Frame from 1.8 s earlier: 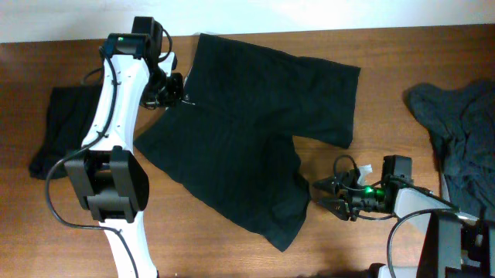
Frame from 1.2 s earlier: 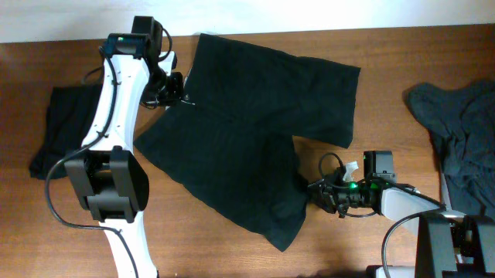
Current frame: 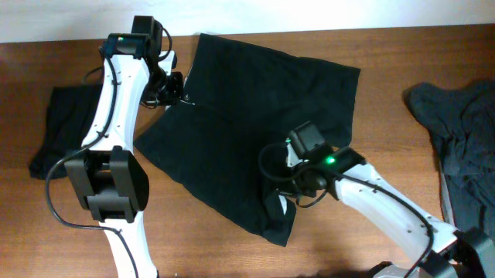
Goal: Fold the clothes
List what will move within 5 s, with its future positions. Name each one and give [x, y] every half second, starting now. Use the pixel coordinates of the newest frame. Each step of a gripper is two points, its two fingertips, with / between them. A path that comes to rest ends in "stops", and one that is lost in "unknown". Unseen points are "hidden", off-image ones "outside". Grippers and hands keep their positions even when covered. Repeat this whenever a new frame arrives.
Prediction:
robot's left gripper: [172, 103]/[177, 102] [172, 102]/[177, 101] [172, 101]/[177, 101] [171, 102]/[178, 101] [170, 101]/[177, 101] [170, 101]/[177, 101] [170, 101]/[177, 101] [169, 101]/[177, 101] [180, 113]/[187, 112] [185, 117]/[191, 117] [185, 118]/[191, 117]
robot's right gripper: [273, 188]/[273, 188] [248, 201]/[250, 201] [259, 189]/[269, 190] [264, 185]/[277, 189] [281, 181]/[294, 189] [289, 173]/[304, 185] [290, 171]/[301, 183] [299, 175]/[300, 177] [299, 177]/[301, 180] [296, 176]/[304, 184] [300, 176]/[300, 177]

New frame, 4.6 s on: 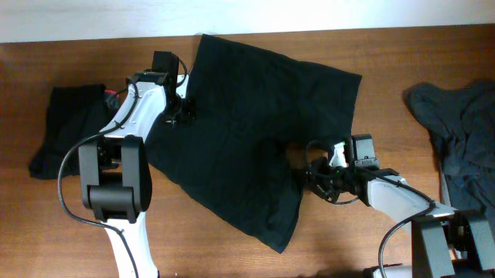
robot's left gripper: [185, 118]/[191, 117] [185, 118]/[191, 117] [186, 117]/[186, 117] [186, 120]/[186, 120] [186, 120]/[186, 120] [184, 106]/[184, 106] [163, 107]/[163, 107] [156, 110]/[156, 110] [156, 111]/[156, 111] [159, 116]/[159, 116] [158, 116]/[159, 116]
robot's right gripper: [296, 174]/[303, 182] [301, 177]/[301, 177] [317, 189]/[317, 189] [332, 197]/[332, 197] [350, 196]/[352, 199] [374, 169]/[374, 170] [334, 183]/[334, 183] [320, 202]/[320, 202] [343, 191]/[343, 191] [362, 154]/[362, 154] [335, 172]/[335, 172]

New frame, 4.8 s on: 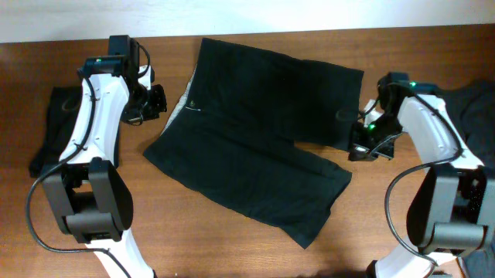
black shorts: [260, 135] [259, 136] [260, 136] [271, 135] [275, 134] [275, 134] [277, 134] [282, 132] stops
robot's left gripper: [159, 116]/[159, 116] [158, 116]/[159, 116] [159, 116]/[159, 116] [159, 117]/[159, 117] [174, 129]/[174, 129] [177, 151]/[177, 151] [178, 146]/[178, 146] [177, 135]/[177, 135] [187, 116]/[187, 116] [212, 110]/[216, 110] [204, 121]/[215, 120]
robot's right gripper: [349, 159]/[349, 159] [321, 188]/[321, 188] [321, 187]/[321, 187] [350, 168]/[350, 168] [364, 139]/[364, 139] [360, 153]/[360, 153] [341, 186]/[341, 186] [356, 179]/[356, 179] [358, 145]/[371, 150] [363, 122]/[397, 137] [363, 122]/[397, 137]

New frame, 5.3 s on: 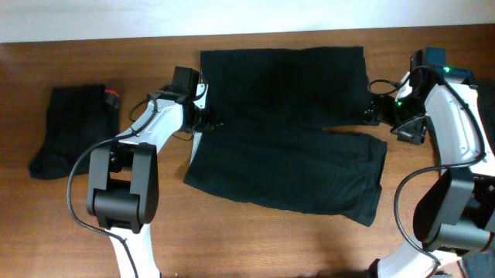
robot's left gripper: [205, 124]/[215, 124] [209, 122]/[216, 122] [212, 122]/[212, 122] [199, 121]/[214, 118] [202, 119]/[216, 116] [209, 120]/[219, 118] [213, 121]/[216, 121] [214, 118]/[214, 118] [212, 119]/[218, 117] [211, 122]/[220, 120] [211, 123]/[220, 121]

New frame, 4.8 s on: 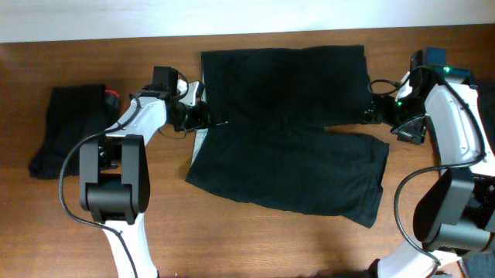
black shorts: [286, 130] [286, 130] [284, 130] [274, 130] stops
robot's left gripper: [210, 123]/[219, 121] [218, 124]/[222, 123] [211, 123]/[211, 123] [198, 126]/[198, 126] [182, 121]/[194, 116] [154, 114]/[170, 109] [152, 153]/[169, 148] [157, 171]/[173, 166] [168, 178]/[186, 175] stops
robot's right gripper: [363, 122]/[397, 137] [363, 122]/[397, 137] [363, 122]/[397, 137] [363, 122]/[397, 137] [363, 122]/[397, 137] [363, 122]/[396, 138] [361, 141]/[380, 152] [376, 174]/[376, 175] [367, 206]/[380, 216] [347, 212]/[360, 227] [340, 204]/[356, 226]

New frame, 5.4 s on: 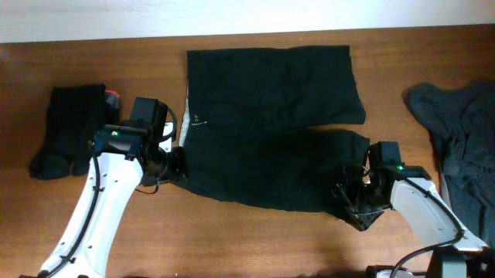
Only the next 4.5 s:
robot's left gripper: [166, 176]/[186, 173] [166, 176]/[186, 173] [169, 184]/[189, 179] [174, 198]/[195, 188] [171, 193]/[191, 179] [172, 193]/[190, 178] [182, 186]/[182, 186] [181, 196]/[181, 196] [173, 200]/[173, 200] [164, 178]/[164, 178]
robot's right gripper: [331, 197]/[347, 220] [332, 204]/[347, 226] [340, 212]/[342, 215] [341, 213]/[341, 214] [341, 213]/[341, 213] [341, 213]/[341, 213] [342, 212]/[342, 212] [354, 212]/[355, 212] [366, 201]/[366, 202] [381, 156]/[382, 156]

